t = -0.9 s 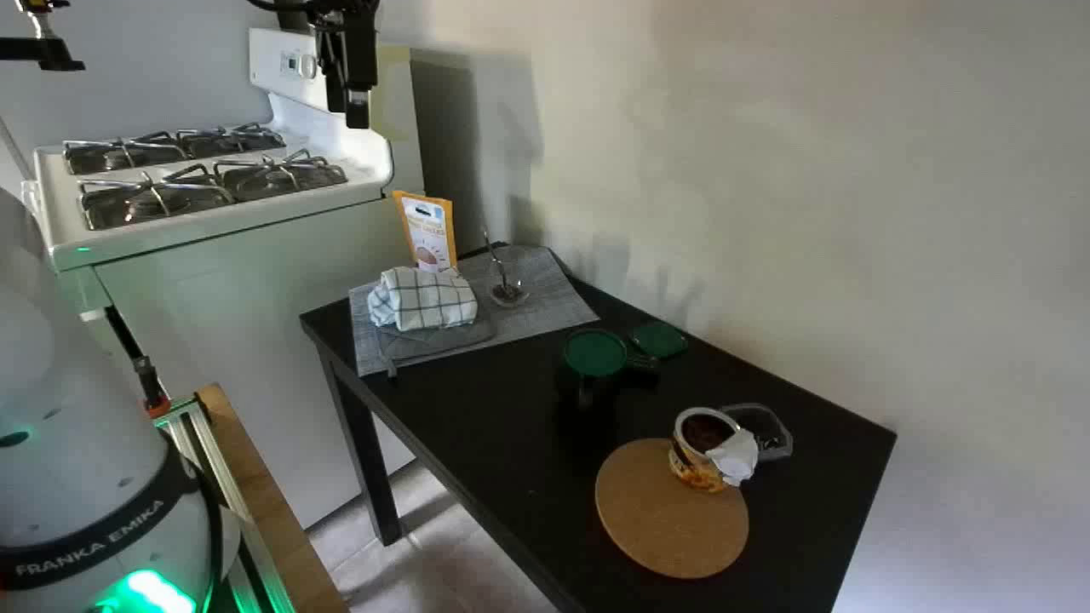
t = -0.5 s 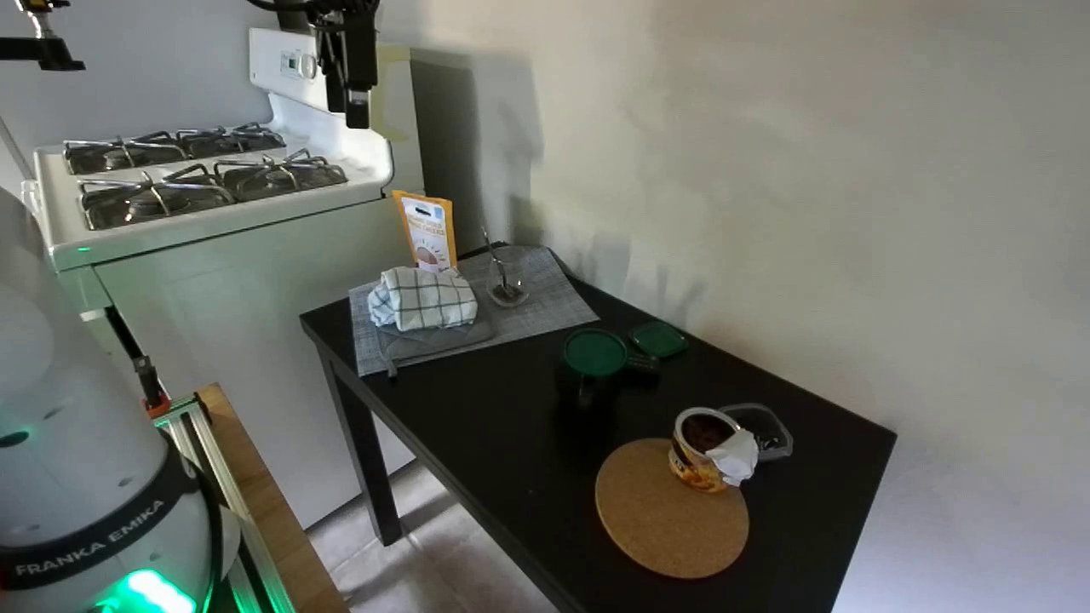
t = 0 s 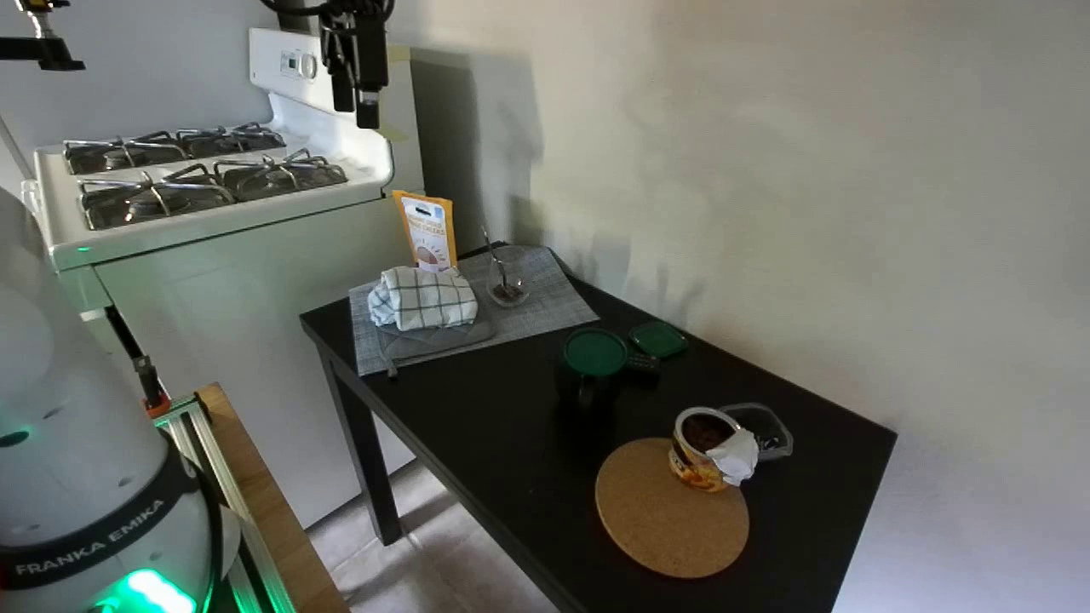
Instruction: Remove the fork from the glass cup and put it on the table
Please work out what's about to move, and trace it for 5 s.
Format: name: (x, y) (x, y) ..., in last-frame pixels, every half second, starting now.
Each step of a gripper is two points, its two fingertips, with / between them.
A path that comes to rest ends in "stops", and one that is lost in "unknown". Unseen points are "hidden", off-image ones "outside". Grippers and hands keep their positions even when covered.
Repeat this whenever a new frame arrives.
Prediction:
gripper: (371, 128)/(348, 114) (477, 147)/(422, 124) (497, 196)/(437, 164) (503, 193)/(444, 163) (527, 213)/(473, 199) (511, 229)/(461, 221) (520, 224)/(472, 220) (516, 224)/(470, 226) (505, 234)/(477, 237) (495, 239)/(491, 239) (497, 232)/(493, 233)

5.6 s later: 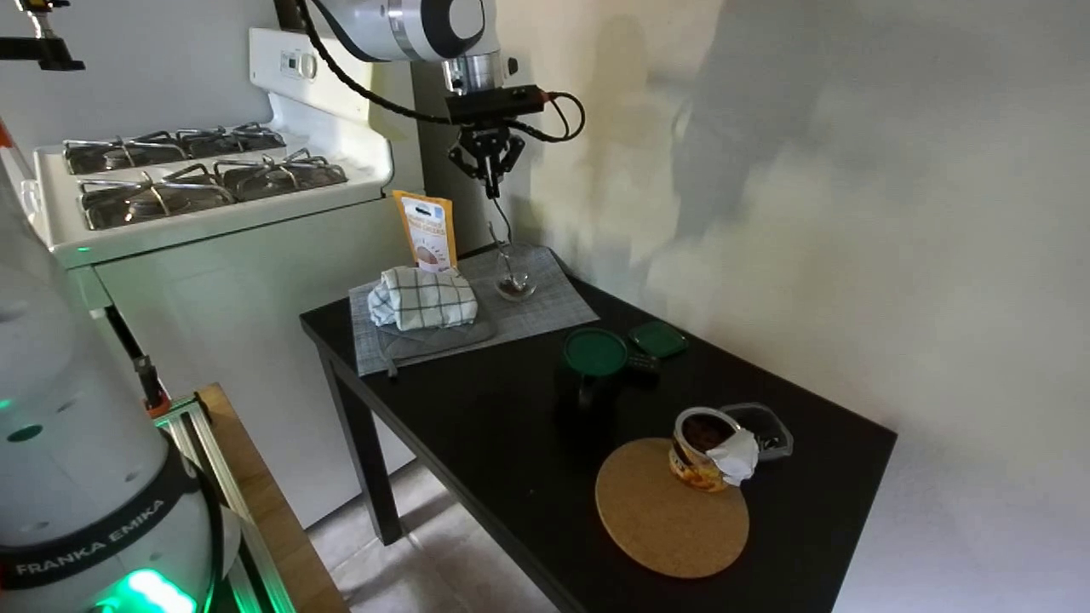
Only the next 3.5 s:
metal fork: (506, 235) (504, 224) (502, 219) (502, 256) (513, 305) (506, 323) (491, 344) (480, 359)
gripper: (497, 196)/(493, 196) (485, 179)/(481, 180) (479, 172)/(475, 173) (487, 217)/(483, 218) (491, 279)/(487, 279) (491, 286)/(486, 286) (502, 293)/(470, 293) (526, 247)/(477, 249)

